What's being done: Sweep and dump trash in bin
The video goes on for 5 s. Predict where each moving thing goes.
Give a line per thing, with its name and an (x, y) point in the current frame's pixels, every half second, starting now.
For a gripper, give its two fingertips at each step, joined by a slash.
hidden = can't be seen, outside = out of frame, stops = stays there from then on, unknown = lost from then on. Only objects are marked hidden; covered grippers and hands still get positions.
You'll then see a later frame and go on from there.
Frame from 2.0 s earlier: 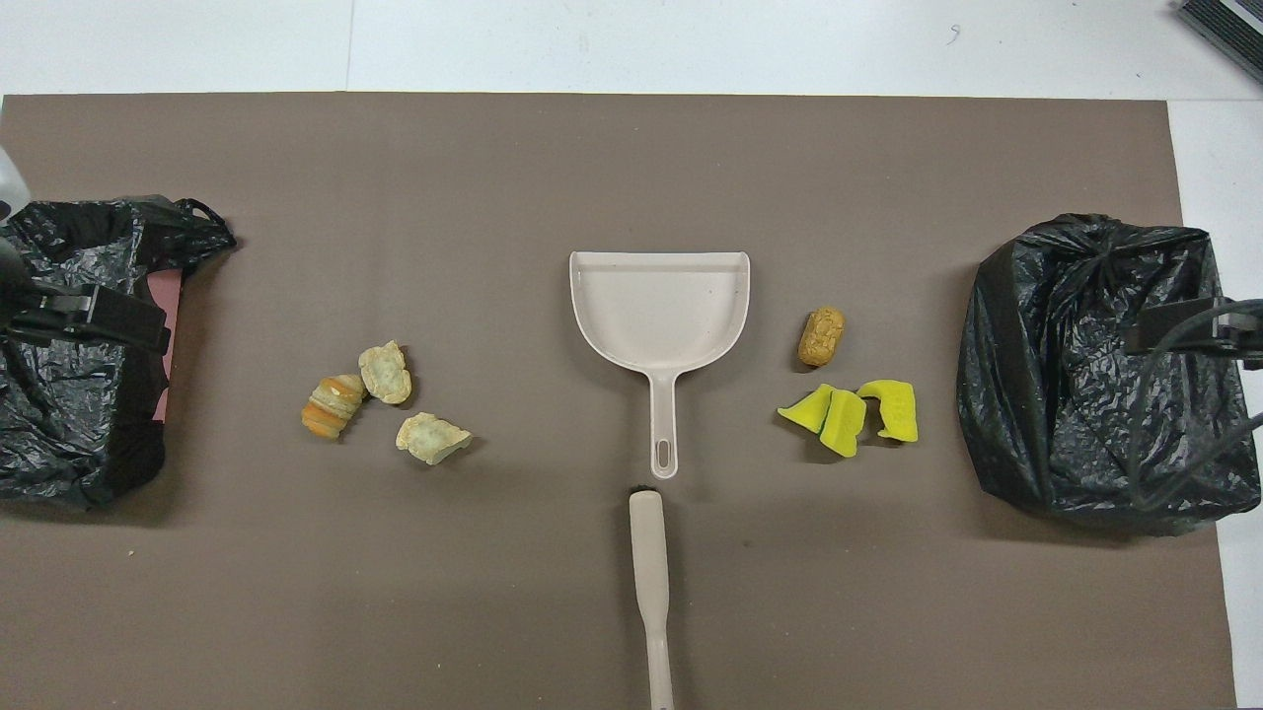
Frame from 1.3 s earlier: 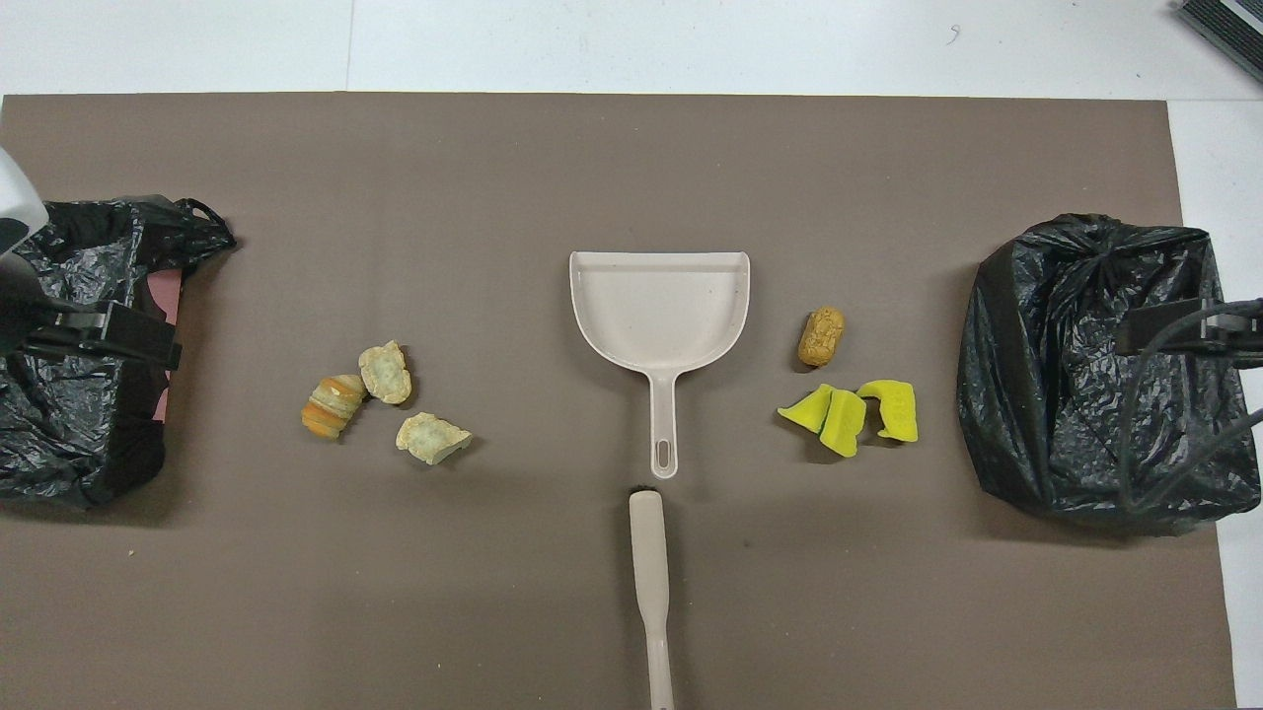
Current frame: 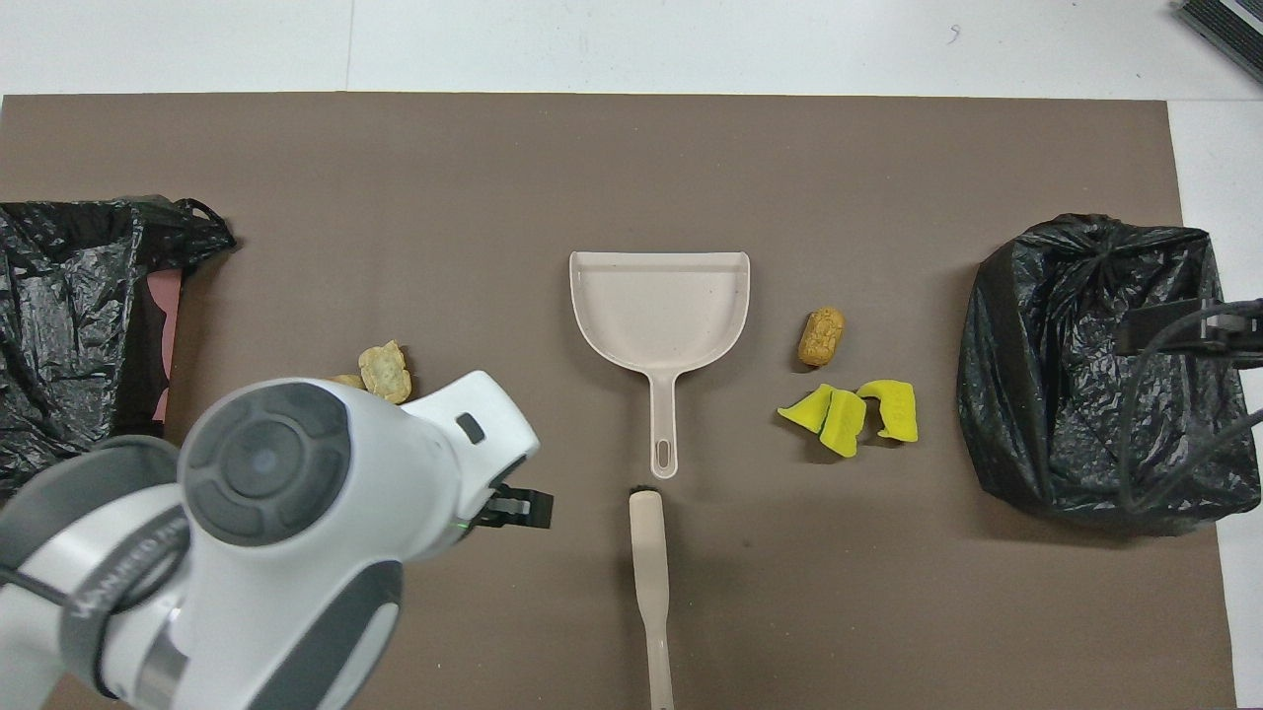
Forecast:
beige hand brush: (653, 602) (653, 602) (653, 602) (653, 602) (653, 602) (651, 604) (604, 578) (518, 520) (406, 433) (297, 400) (266, 425)
robot's left gripper: (520, 506)/(427, 495) (663, 572)/(575, 566) (696, 618)/(618, 613) (704, 650)/(631, 647) (694, 640)/(627, 640) (674, 642)/(641, 643) (639, 632)/(619, 635) (544, 547)/(523, 555) (432, 455)/(411, 465) (312, 427)/(291, 435) (273, 456)/(253, 460)
robot's right gripper: (1235, 353)/(1123, 341) (1235, 353)/(1123, 341) (1235, 353)/(1123, 341) (1235, 353)/(1123, 341) (1235, 353)/(1123, 341) (1235, 353)/(1123, 341) (1235, 353)/(1123, 341) (1220, 374)/(1108, 367) (1075, 361)/(969, 360) (813, 360)/(726, 351) (705, 402)/(627, 398)

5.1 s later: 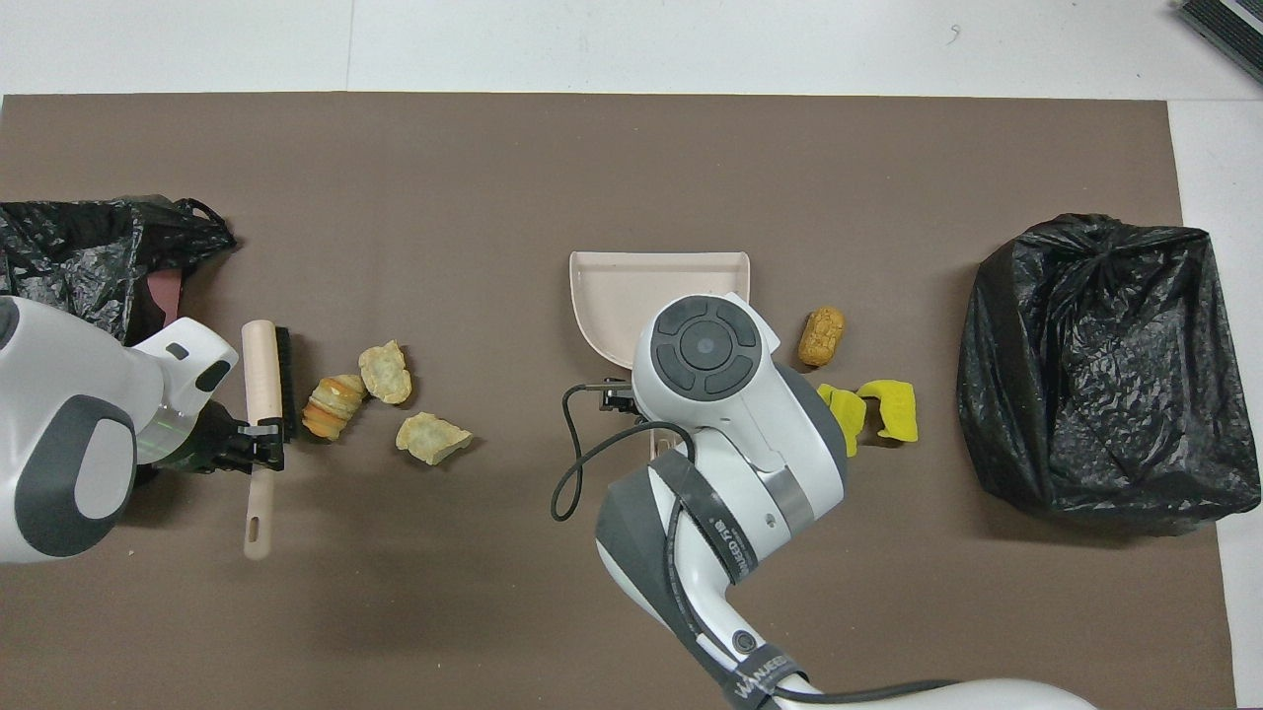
beige dustpan: (661, 331) (661, 331) (645, 322) (622, 330) (622, 374) (622, 412) (617, 422) stops
beige hand brush: (262, 428) (287, 458) (333, 458) (371, 458) (379, 460) (400, 467) (470, 481) (529, 477) (518, 449) (486, 419) (509, 451)
orange striped croissant: (334, 404) (343, 404) (386, 398) (422, 399) (429, 400) (445, 402) (505, 405) (563, 408) (575, 409) (577, 407) (600, 421)
pale pastry piece: (385, 373) (391, 371) (425, 367) (458, 364) (464, 363) (472, 359) (494, 354) (512, 354) (519, 356) (522, 357) (564, 372)
pale pastry piece: (432, 438) (432, 438) (445, 440) (468, 446) (474, 448) (485, 454) (530, 473) (573, 479) (581, 473) stops
robot's left gripper: (276, 459)/(256, 463) (294, 490)/(274, 491) (345, 490)/(325, 490) (388, 492)/(368, 491) (387, 491)/(367, 491) (406, 496)/(386, 497) (479, 509)/(460, 511) (570, 516)/(551, 521) (501, 444)/(482, 450) (460, 420)/(441, 421) (519, 484)/(500, 482)
robot's right gripper: (706, 407)/(629, 403) (715, 427)/(644, 430) (689, 428)/(665, 433) (732, 377)/(715, 396) (751, 381)/(747, 407) (741, 419)/(738, 445) (733, 434)/(728, 460) (733, 435)/(727, 460) (733, 436)/(727, 461) (734, 439)/(728, 464) (738, 447)/(731, 472)

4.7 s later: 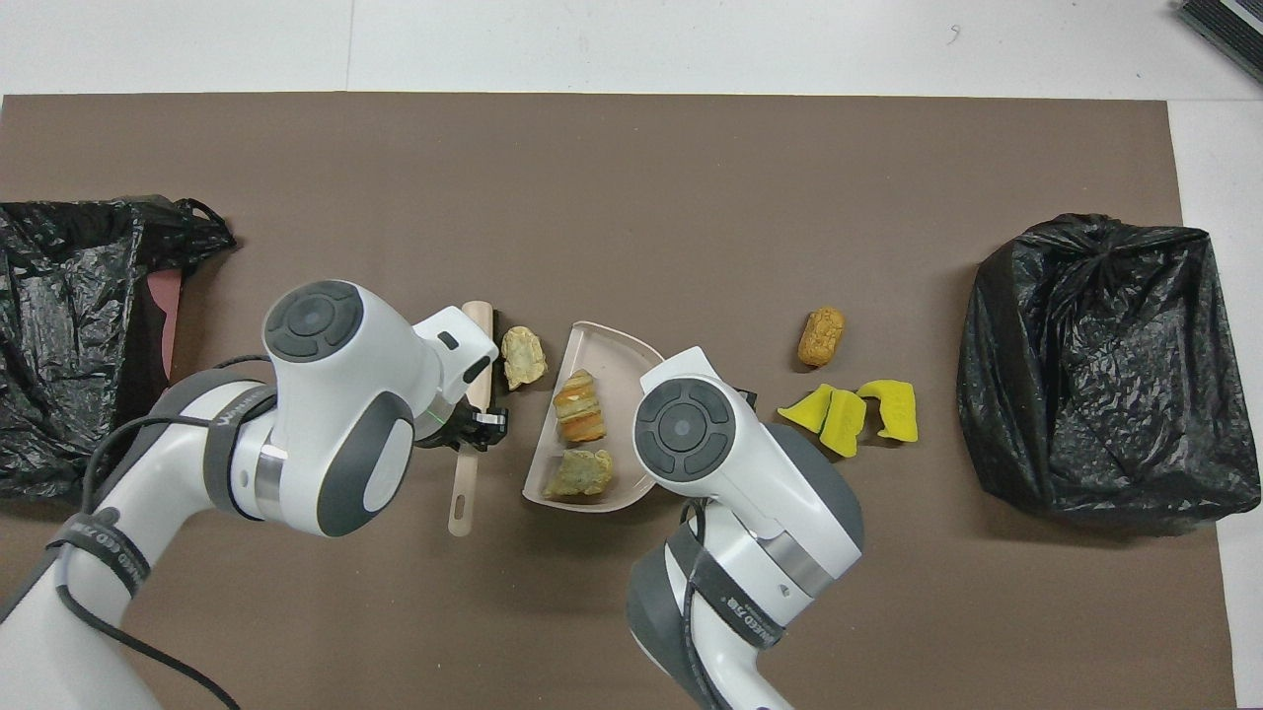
beige dustpan: (614, 422) (614, 422) (627, 404) (666, 370) (833, 305) (1049, 299) (1184, 346) (1193, 382) (1207, 402) (1228, 429) (1239, 434)
beige hand brush: (474, 408) (530, 476) (503, 463) (469, 442) (508, 487) (553, 546) stops
orange striped croissant: (578, 406) (613, 429) (638, 413) (681, 380) (843, 322) (1058, 317) (1206, 357) (1198, 378) (1179, 395) (1165, 426) (1155, 438)
pale pastry piece: (523, 357) (588, 380) (616, 363) (656, 326) (821, 258) (1035, 252) (1163, 302) (1135, 345) (1105, 371) (1085, 387) (1080, 387)
pale pastry piece: (578, 473) (590, 480) (601, 462) (630, 428) (777, 366) (991, 363) (1147, 417) (1142, 447) (1114, 449) (1091, 446) (1084, 446)
robot's left gripper: (482, 440)/(462, 440) (539, 512)/(520, 508) (507, 489)/(487, 487) (476, 469)/(457, 470) (526, 517)/(507, 519) (576, 580)/(556, 583) (574, 578)/(551, 581) (568, 522)/(496, 538) (433, 434)/(354, 444) (291, 379)/(210, 381) (207, 343)/(123, 346)
robot's right gripper: (737, 445)/(730, 470) (738, 448)/(731, 472) (738, 447)/(731, 472) (790, 409)/(779, 434) (980, 361)/(963, 387) (1233, 375)/(1218, 402) outside outside outside outside outside

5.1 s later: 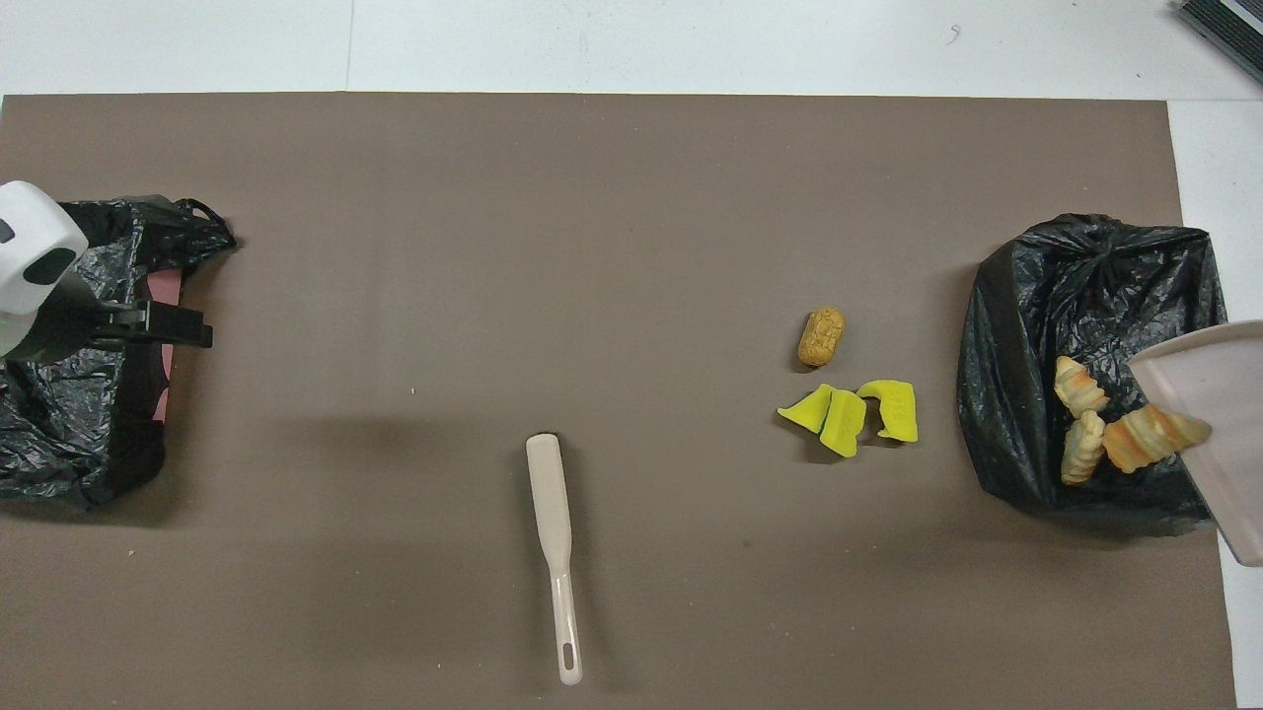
beige dustpan: (1239, 434) (1245, 427) (1251, 407) (1217, 362) (1107, 292) (926, 245) (743, 231) (627, 231) (569, 245) (564, 262) (564, 262)
robot's left gripper: (204, 336)/(119, 341) (173, 327)/(72, 325) (174, 336)/(69, 330) (175, 338)/(70, 333) (181, 336)/(77, 330) (186, 335)/(83, 330) (186, 329)/(83, 324) (186, 329)/(83, 324) (186, 329)/(83, 324) (186, 328)/(83, 323) (282, 315)/(189, 302)
robot's right gripper: outside outside outside outside outside (1041, 345)/(1013, 366) (791, 366)/(762, 372) (617, 345)/(591, 345) (577, 352)/(552, 352) (588, 362)/(520, 364) (602, 470)/(520, 479)

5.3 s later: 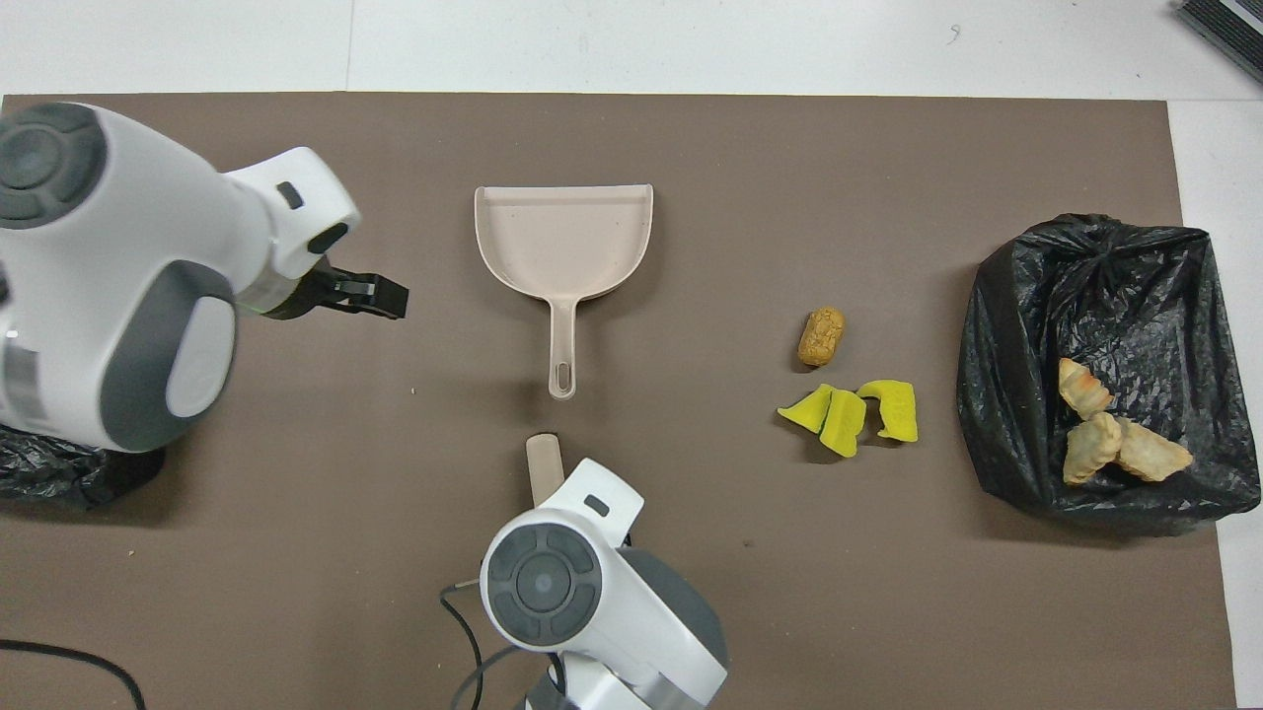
beige dustpan: (564, 262) (564, 262) (564, 262) (564, 262) (566, 262) (562, 254) (538, 241) (502, 235) (522, 256) (539, 321) (577, 389)
beige hand brush: (555, 550) (555, 550) (555, 550) (572, 544) (657, 508) (801, 450) (904, 424) (909, 430) (825, 447) (870, 472) (849, 505)
brown nugget: (821, 335) (821, 335) (821, 335) (821, 335) (821, 335) (821, 335) (821, 335) (821, 335) (792, 316) stops
yellow sponge piece: (807, 408) (807, 408) (807, 408) (807, 408) (807, 408) (807, 408) (807, 408) (806, 409) (736, 433) (724, 432) (713, 432)
yellow sponge piece: (843, 422) (843, 422) (843, 422) (843, 422) (843, 422) (843, 422) (843, 422) (842, 422) (772, 441) (762, 440) (750, 440)
yellow sponge piece: (892, 408) (892, 408) (892, 408) (892, 408) (892, 408) (892, 408) (889, 409) (881, 412) (805, 433) (798, 432) (785, 431)
robot's left gripper: (391, 307)/(305, 295) (526, 306)/(451, 296) (602, 343)/(531, 336) (586, 344)/(545, 340) (575, 344)/(549, 342) (566, 339)/(542, 337) (525, 323)/(500, 317) (440, 318)/(419, 303) (428, 316)/(415, 294) (426, 335)/(423, 310) (472, 399)/(473, 373)
robot's right gripper: (600, 546)/(521, 561) (605, 590)/(531, 609) (589, 595)/(552, 604) (592, 589)/(572, 593) (674, 556)/(652, 560) (824, 493)/(800, 495) (960, 468)/(937, 470) (934, 471)/(912, 475) (850, 489)/(830, 494) (897, 512)/(874, 515) (890, 564)/(868, 567)

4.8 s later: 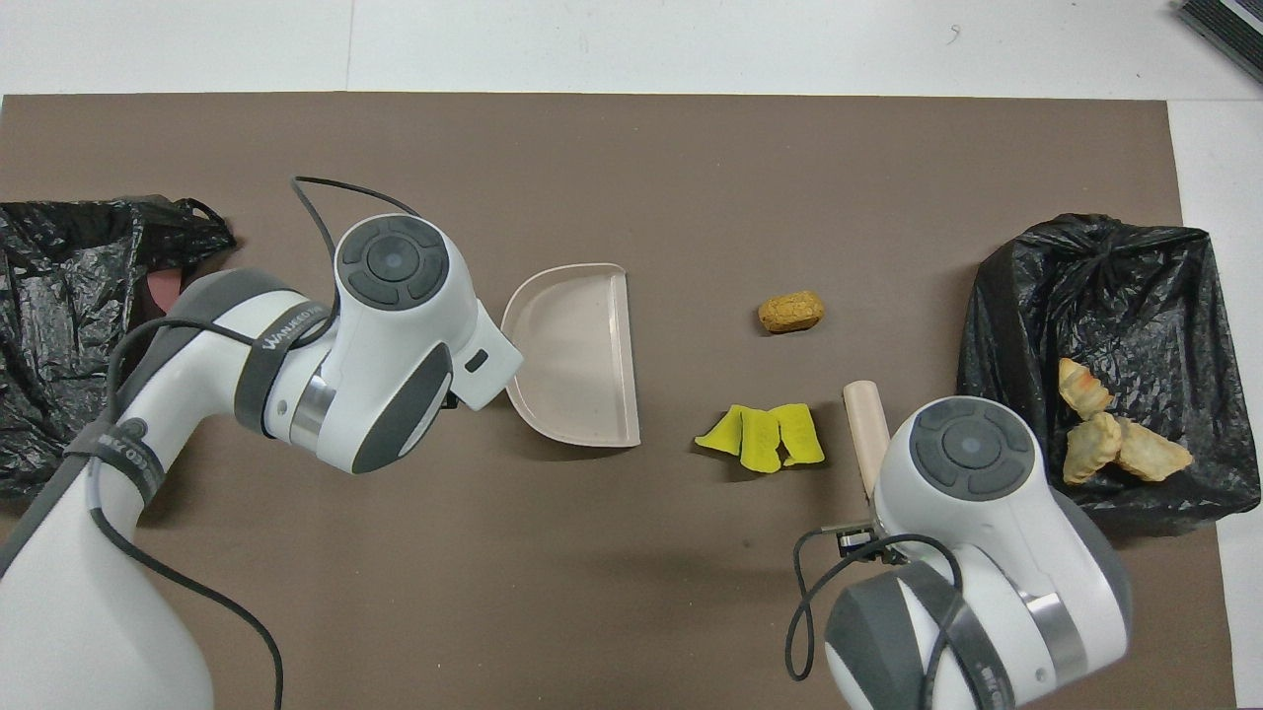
beige dustpan: (558, 359) (593, 415) (602, 421) (597, 400) (581, 378) (591, 389) (594, 392) (591, 386) (543, 358) (427, 327) (322, 302)
beige hand brush: (880, 499) (812, 510) (712, 504) (716, 476) (848, 383) (855, 375) (742, 404) (692, 417) (717, 457) (685, 513) (647, 560)
brown nugget: (789, 312) (789, 312) (789, 312) (789, 312) (789, 312) (778, 316) (673, 337) (610, 333) (555, 308) (445, 275) (345, 247)
yellow sponge piece: (722, 432) (696, 431) (613, 424) (567, 398) (556, 370) (569, 376) (572, 380) (554, 389) (498, 361) (376, 326) (266, 298)
yellow sponge piece: (760, 440) (731, 439) (629, 427) (579, 402) (568, 375) (581, 382) (584, 386) (566, 395) (510, 369) (389, 336) (280, 310)
yellow sponge piece: (797, 432) (764, 429) (661, 419) (617, 392) (604, 369) (616, 379) (620, 383) (605, 383) (553, 358) (437, 327) (332, 302)
robot's left gripper: (453, 370)/(452, 345) (491, 430)/(492, 405) (499, 449)/(497, 424) (489, 430)/(486, 405) (472, 413)/(467, 388) (483, 428)/(478, 403) (488, 430)/(483, 406) (488, 429)/(484, 405) (438, 396)/(434, 372) (326, 358)/(324, 332) (146, 340)/(145, 313)
robot's right gripper: (908, 550)/(885, 552) (832, 558)/(812, 561) (715, 562)/(695, 564) (726, 541)/(705, 544) (875, 437)/(853, 442) (891, 406)/(872, 413) (767, 448)/(749, 454) (697, 473)/(678, 478) (744, 513)/(721, 513) (679, 599)/(656, 600) (660, 618)/(639, 620)

